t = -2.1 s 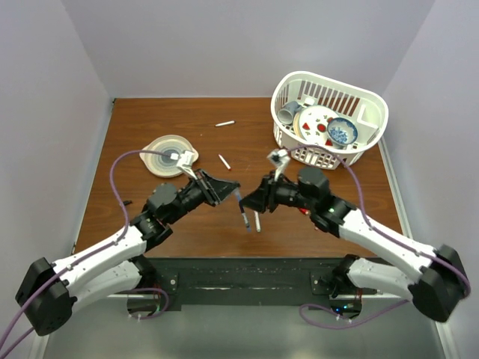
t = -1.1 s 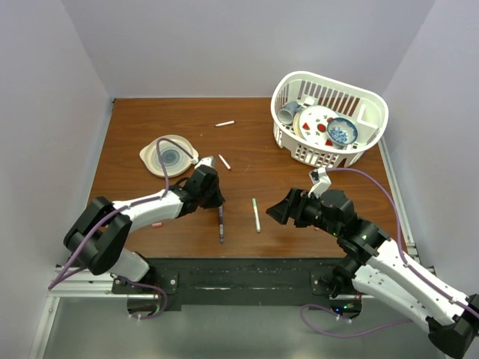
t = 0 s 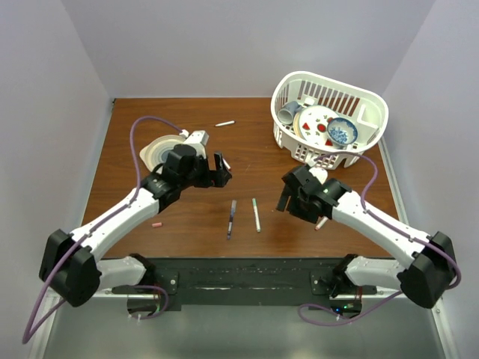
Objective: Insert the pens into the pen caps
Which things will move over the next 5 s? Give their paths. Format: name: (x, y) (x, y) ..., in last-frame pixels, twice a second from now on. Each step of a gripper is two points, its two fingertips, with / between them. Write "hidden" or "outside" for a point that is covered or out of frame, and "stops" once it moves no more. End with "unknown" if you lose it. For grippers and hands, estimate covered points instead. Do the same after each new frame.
white marker with pink tip: (327, 218) (327, 218) (327, 218) (320, 214) (307, 210) (252, 203) (236, 208) (230, 208) (230, 208) (230, 209) (235, 207)
robot's left gripper: (207, 174)/(230, 175) (193, 177)/(217, 184) (190, 177)/(214, 185) (185, 174)/(210, 181) (195, 181)/(216, 187) (224, 182)/(239, 184) (229, 186)/(241, 187) (232, 193)/(239, 193) (238, 195)/(239, 195) (240, 195)/(241, 195) (233, 192)/(244, 192)
robot's right gripper: (281, 208)/(302, 216) (319, 202)/(330, 210) (319, 213)/(329, 219) (321, 214)/(322, 215) (312, 207)/(314, 208) (247, 206)/(249, 205) (227, 210)/(229, 210) (229, 206)/(231, 206) (228, 216)/(235, 214) (225, 222)/(230, 220) (225, 221)/(226, 220)

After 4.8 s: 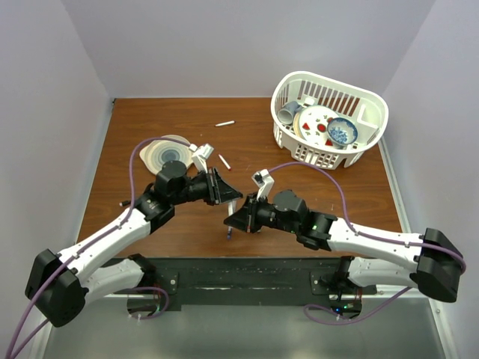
white marker with pink tip: (231, 209) (242, 205) (253, 203) (253, 205) (254, 201) (256, 198) (257, 197) (262, 195) (251, 204) (238, 213) (231, 219)
pink pen cap: hidden (156, 224) (156, 224) (156, 224) (156, 224) (156, 224) hidden hidden hidden (222, 187) (222, 188)
robot's left gripper: (241, 194)/(242, 194) (218, 184)/(234, 179) (158, 187)/(174, 174) (159, 175)/(171, 179) (164, 193)/(169, 205) (156, 212)/(161, 224) (159, 225)/(160, 229) (189, 210)/(189, 211) (225, 188)/(225, 188) stops
robot's right gripper: (225, 221)/(226, 221) (234, 221)/(235, 220) (248, 217)/(249, 217) (249, 222)/(251, 221) (250, 217)/(251, 216) (252, 214)/(254, 213) (253, 212)/(254, 211) (257, 211)/(259, 210) (251, 224)/(252, 223) (233, 232)/(235, 231) (228, 235)/(229, 234)

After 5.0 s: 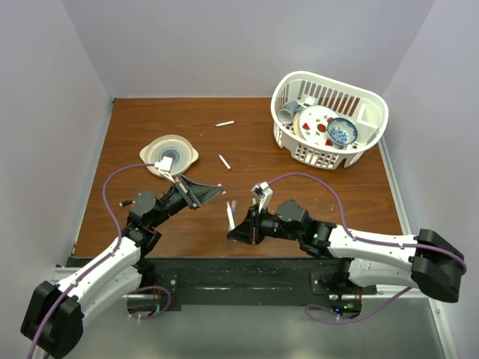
white marker with pink tip: (231, 219) (229, 219) (228, 219) (228, 220) (228, 219) (228, 220) (226, 215) (229, 208) (232, 208) (232, 212) (230, 213)
pink pen cap: (222, 188) (223, 197) (224, 198) (224, 195) (223, 198) (223, 203) (221, 198) (225, 191) (229, 191) (228, 195) (227, 195)
robot's left gripper: (221, 187)/(221, 187) (223, 195)/(223, 195) (224, 197)/(224, 197) (224, 194)/(224, 194) (223, 197)/(223, 197) (223, 203)/(223, 203) (223, 200)/(223, 200) (223, 197)/(225, 201) (225, 188)/(225, 200) (228, 182)/(228, 193) (228, 185)/(228, 193)
robot's right gripper: (228, 235)/(229, 234) (227, 235)/(228, 234) (226, 236)/(227, 235) (225, 237)/(226, 236) (225, 237)/(227, 236) (226, 237)/(228, 236) (223, 231)/(225, 230) (225, 222)/(226, 221) (229, 224)/(230, 223) (228, 229)/(229, 228) (226, 230)/(227, 229)

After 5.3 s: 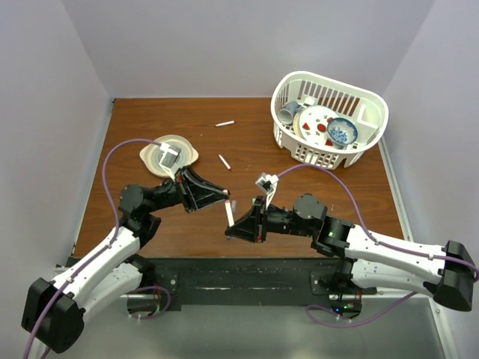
white marker with pink tip: (229, 214) (224, 217) (219, 211) (218, 204) (219, 201) (219, 200) (218, 196) (220, 192) (222, 193) (225, 192) (233, 196)
pink pen cap: (226, 196) (219, 201) (213, 194) (212, 187) (210, 186) (211, 185) (210, 180) (212, 176) (215, 177) (215, 175) (226, 176)
robot's left gripper: (229, 194)/(229, 194) (222, 200)/(221, 200) (217, 194)/(217, 194) (216, 187)/(216, 187) (216, 187)/(216, 187) (216, 185)/(216, 186) (215, 182)/(215, 182) (219, 179)/(219, 179) (222, 180)/(222, 180) (220, 176)/(220, 176) (230, 173)/(230, 173)
robot's right gripper: (226, 231)/(226, 229) (222, 233)/(223, 231) (218, 226)/(219, 224) (218, 218)/(218, 216) (220, 216)/(221, 215) (219, 215)/(220, 214) (217, 212)/(217, 211) (221, 207)/(221, 205) (222, 207)/(222, 205) (221, 195)/(222, 193) (220, 181)/(220, 180)

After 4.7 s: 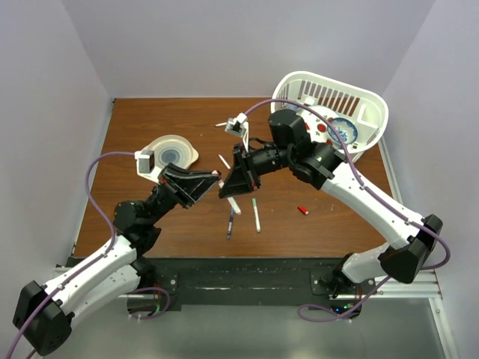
white marker with pink tip: (229, 196) (238, 195) (235, 209) (214, 216) (206, 221) stops
pink pen cap: (218, 177) (234, 175) (236, 189) (216, 199) (207, 206) stops
thin white pen with red tip: (225, 162) (225, 162) (225, 162) (225, 162) (225, 162) (225, 162) (225, 162) (225, 162) (225, 162) (225, 162) (239, 173)
robot's left gripper: (224, 179)/(224, 180) (236, 170)/(236, 171) (241, 184)/(241, 184) (214, 194)/(215, 194) (203, 205)/(208, 204) (191, 187)/(214, 186) (177, 187)/(202, 190) (162, 180)/(188, 182) (160, 180)/(187, 182) (161, 180)/(188, 183) (172, 182)/(194, 186)
robot's right gripper: (218, 190)/(219, 188) (228, 181)/(228, 179) (253, 211)/(258, 198) (261, 210)/(272, 201) (258, 209)/(272, 203) (265, 207)/(284, 209) (279, 205)/(302, 211) (232, 164)/(242, 162) (223, 161)/(231, 159) (222, 158)/(227, 156) (239, 169)/(239, 169)

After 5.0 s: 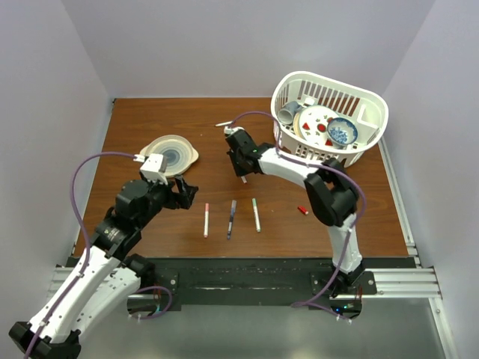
thin white pen with red tip: (240, 174) (231, 179) (223, 178) (221, 181) (220, 186) (211, 179) (195, 179) (191, 179) stops
robot's left gripper: (175, 182)/(196, 187) (214, 196)/(225, 200) (220, 190)/(229, 193) (224, 185)/(228, 188) (226, 187)/(226, 187) (216, 179)/(217, 180) (195, 183)/(196, 184) (192, 181)/(194, 182) stops
robot's right gripper: (240, 170)/(241, 170) (230, 175)/(230, 175) (219, 174)/(219, 174) (220, 177)/(220, 177) (221, 180)/(225, 180) (260, 193)/(267, 201) (306, 196)/(310, 206) (304, 202)/(307, 215) (303, 202)/(304, 215) (301, 205)/(302, 215) (303, 209)/(304, 214)

